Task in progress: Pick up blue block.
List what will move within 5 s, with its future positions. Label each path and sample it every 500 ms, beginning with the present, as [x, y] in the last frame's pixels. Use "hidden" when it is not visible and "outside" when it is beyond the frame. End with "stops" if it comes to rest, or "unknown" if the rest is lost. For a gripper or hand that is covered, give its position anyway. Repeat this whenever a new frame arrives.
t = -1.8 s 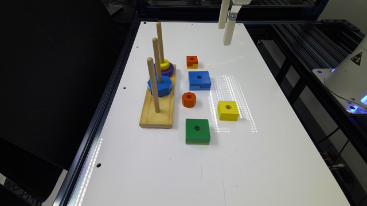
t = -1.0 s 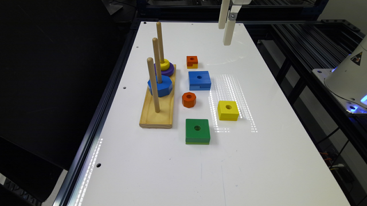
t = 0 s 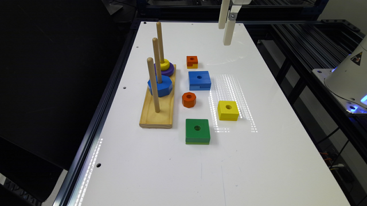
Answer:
gripper: [225, 32] [225, 32] [225, 32] [226, 33] [226, 33] [223, 34] [220, 40] [219, 43] [215, 40] [213, 45] [212, 50]

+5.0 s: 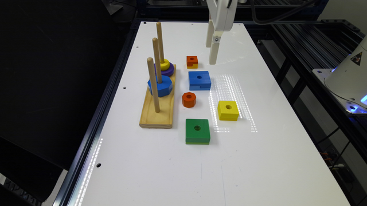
gripper: [212, 50] [211, 50] [210, 56] [209, 60] [206, 67] [202, 68] [200, 75] [199, 75] [199, 78] stops

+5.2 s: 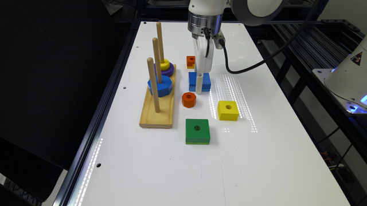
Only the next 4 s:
blue square block: [200, 82] [200, 82] [200, 82] [199, 81] [199, 80] [201, 70] [201, 62] [203, 55] [205, 43]
gripper: [199, 79] [199, 79] [199, 79] [199, 79] [199, 77] [200, 68] [201, 61] [202, 53] [202, 44]

